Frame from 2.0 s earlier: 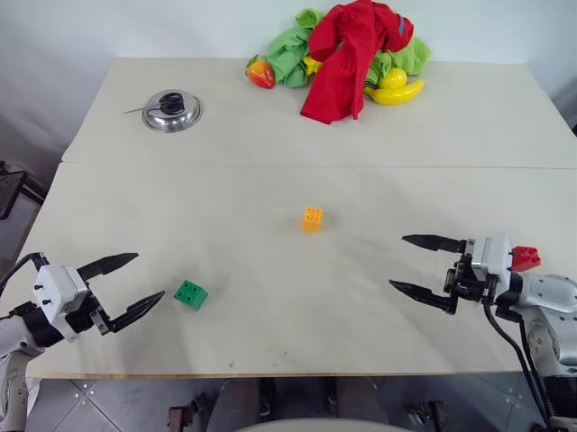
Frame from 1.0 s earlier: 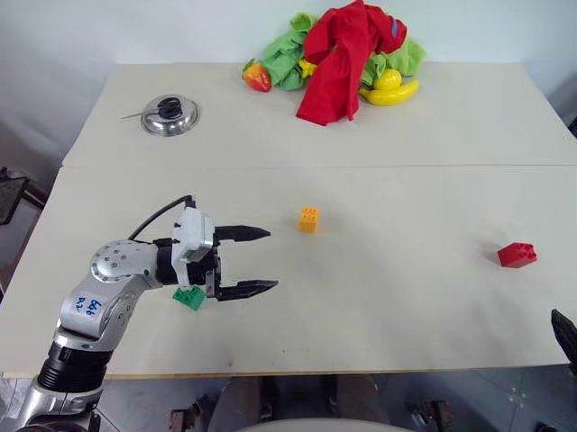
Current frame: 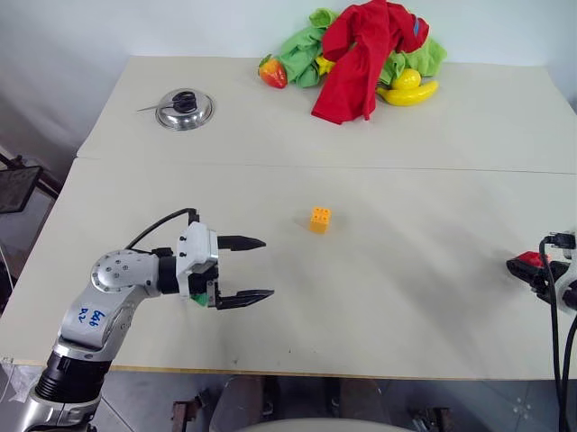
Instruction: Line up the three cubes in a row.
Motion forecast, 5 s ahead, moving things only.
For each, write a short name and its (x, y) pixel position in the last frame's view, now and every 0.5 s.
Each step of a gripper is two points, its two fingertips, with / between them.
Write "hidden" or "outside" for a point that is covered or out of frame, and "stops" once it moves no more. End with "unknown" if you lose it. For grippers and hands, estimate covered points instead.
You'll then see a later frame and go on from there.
red toy block: (533, 264) (488, 263) (443, 262) (416, 262) (417, 263) (417, 264) (419, 265) (424, 266) stops
green toy block: (197, 293) (196, 292) (194, 291) (194, 292) (194, 292) (194, 292) (202, 282) (311, 249) (354, 254) (355, 255) (358, 257)
left gripper: (266, 244)/(275, 292) (250, 238)/(261, 284) (233, 233)/(247, 277) (203, 233)/(222, 271) (192, 256)/(215, 289) (180, 280)/(209, 307) (196, 280)/(213, 291) (307, 239)/(312, 263) (352, 247)/(353, 266) (352, 246)/(354, 268) (355, 246)/(357, 270)
right gripper: (532, 250)/(507, 262) (482, 241)/(469, 265) (433, 232)/(431, 269) (410, 217)/(415, 263) (413, 234)/(414, 282) (417, 251)/(413, 301) (430, 262)/(423, 312) (454, 267)/(442, 318) (465, 272)/(443, 319) (471, 275)/(446, 319) (474, 279)/(448, 322)

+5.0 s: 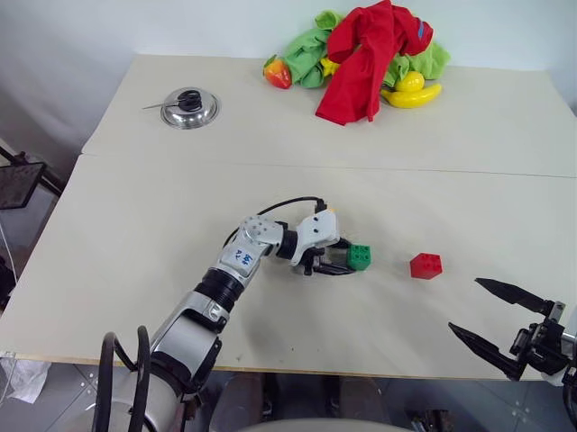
orange toy block: (325, 220) (321, 219) (324, 219) (319, 219) (323, 220) (318, 214) (308, 215) (314, 212) (311, 223) (293, 252) (303, 247)
left gripper: (355, 246)/(357, 270) (270, 207)/(278, 247) (163, 243)/(189, 271) (281, 203)/(304, 236) (309, 211)/(339, 233) (315, 210)/(333, 219) (302, 212)/(312, 227) (308, 210)/(319, 223) (306, 219)/(315, 234) (290, 244)/(292, 263) (301, 239)/(302, 259)
right gripper: (474, 279)/(448, 322) (449, 238)/(423, 282) (441, 226)/(414, 269) (505, 253)/(471, 288) (524, 260)/(484, 292) (509, 260)/(471, 290) (500, 262)/(463, 292) (495, 262)/(459, 293) (492, 267)/(457, 301) (489, 284)/(462, 325) (484, 279)/(459, 320)

